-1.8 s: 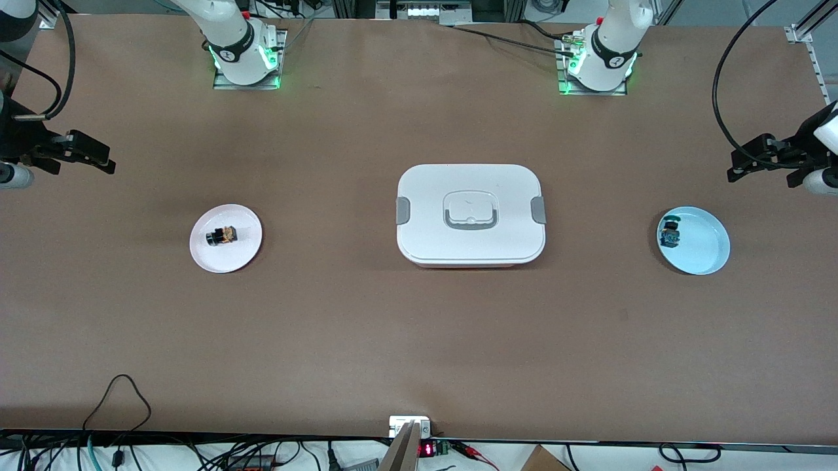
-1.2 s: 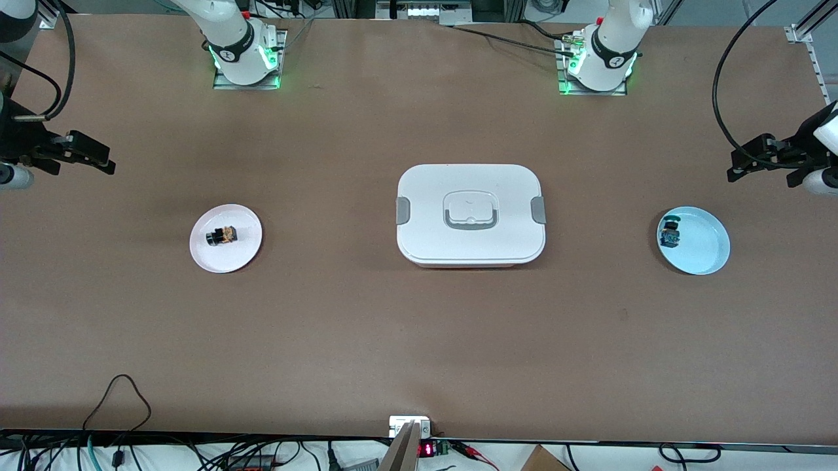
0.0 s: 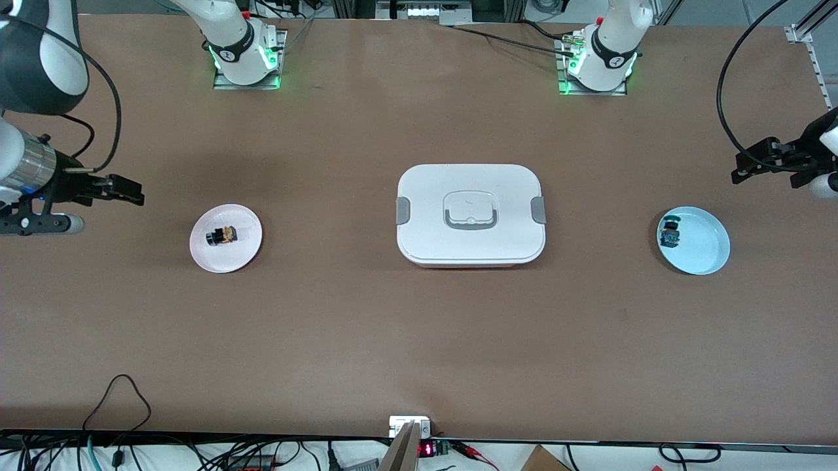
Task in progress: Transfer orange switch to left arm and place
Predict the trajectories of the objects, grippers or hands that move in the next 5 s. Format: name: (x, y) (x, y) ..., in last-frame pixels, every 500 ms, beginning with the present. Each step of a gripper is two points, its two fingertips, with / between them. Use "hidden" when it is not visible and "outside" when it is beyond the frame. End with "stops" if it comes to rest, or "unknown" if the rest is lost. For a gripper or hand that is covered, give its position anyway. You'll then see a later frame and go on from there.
robot's right gripper: (93, 202)/(140, 201) (113, 222)/(158, 221) (144, 236)/(186, 234) (168, 242)/(207, 240) (188, 242)/(224, 239) (193, 239)/(228, 235) (197, 242)/(231, 235) (200, 240)/(234, 232) (200, 240)/(233, 231) (202, 241)/(235, 232) (207, 240)/(232, 233)

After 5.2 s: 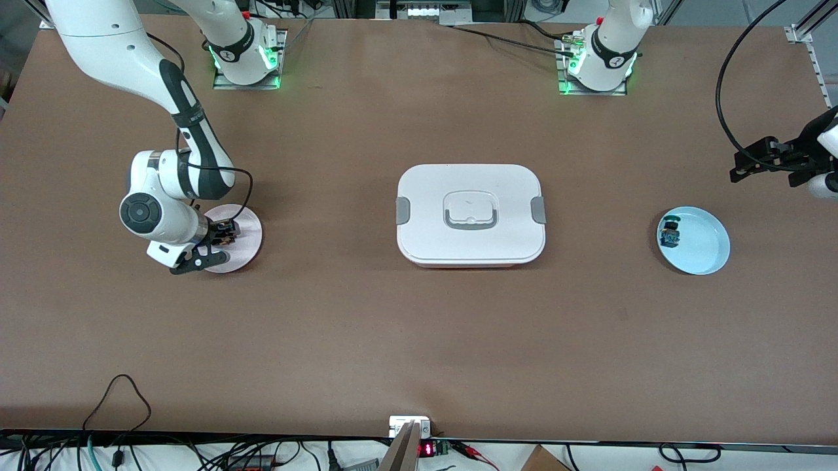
orange and black switch: (221, 235) (214, 236) (212, 235) (234, 230) (281, 220) (324, 212) (374, 200) (423, 185) (464, 173) stops
robot's left gripper: (733, 177)/(788, 182) (733, 177)/(787, 182) (732, 177)/(787, 182) (725, 177)/(780, 183) (708, 174)/(763, 183) (685, 169)/(733, 179) (651, 151)/(684, 168) (603, 152)/(605, 168) (535, 182)/(535, 190) (495, 160)/(498, 169) (476, 158)/(482, 168)
robot's right gripper: (206, 241)/(231, 235) (196, 246)/(222, 239) (192, 253)/(222, 244) (221, 244)/(251, 231) (274, 236)/(300, 211) (322, 232)/(334, 195) (379, 221)/(379, 182) (430, 206)/(428, 166) (475, 191)/(474, 151) stops

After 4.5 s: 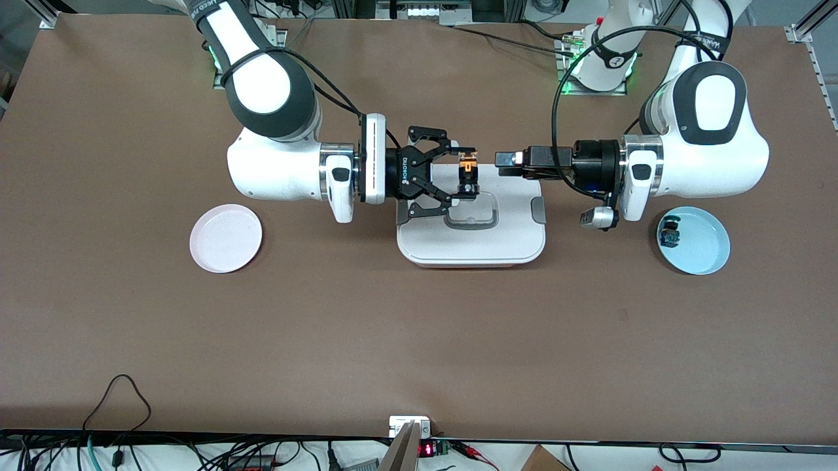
orange and black switch: (467, 175) (467, 176) (467, 176) (467, 177) (467, 177) (472, 176) (519, 175) (613, 174) (684, 185) (702, 201) (704, 219)
robot's left gripper: (495, 160)/(498, 169) (476, 158)/(481, 168) (470, 163)/(474, 170) (461, 164)/(465, 170) (460, 166)/(463, 170) (463, 168)/(465, 172) (505, 165)/(508, 170) (604, 165)/(615, 168) (679, 170)/(696, 171) (700, 210)/(718, 211) (699, 227)/(716, 228)
robot's right gripper: (476, 194)/(475, 154) (476, 194)/(475, 154) (474, 195)/(473, 155) (475, 195)/(474, 155) (475, 195)/(475, 155) (474, 198)/(473, 145) (476, 197)/(475, 143) (421, 227)/(420, 171) (342, 254)/(344, 200) (286, 265)/(292, 214) (241, 263)/(254, 222)

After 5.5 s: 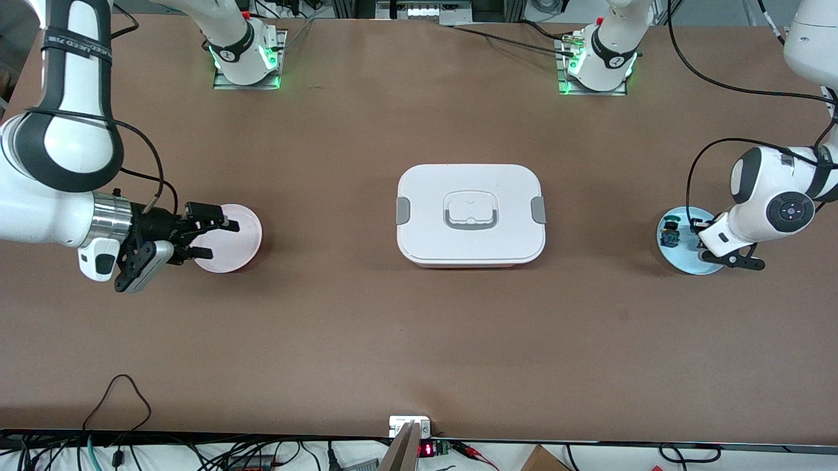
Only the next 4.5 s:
robot's left gripper: (700, 231)/(716, 234) (698, 232)/(724, 236) (717, 239)/(759, 249) (719, 229)/(771, 245) (690, 209)/(743, 229) (678, 162)/(731, 178) (702, 162)/(754, 170) (703, 159)/(755, 162) (719, 173)/(773, 173) (728, 177)/(784, 176)
robot's right gripper: (211, 252)/(236, 228) (166, 221)/(206, 208) (88, 203)/(132, 196) (77, 191)/(127, 190) (83, 186)/(132, 186) (83, 183)/(131, 184) (81, 184)/(129, 184) (73, 183)/(123, 184) stops

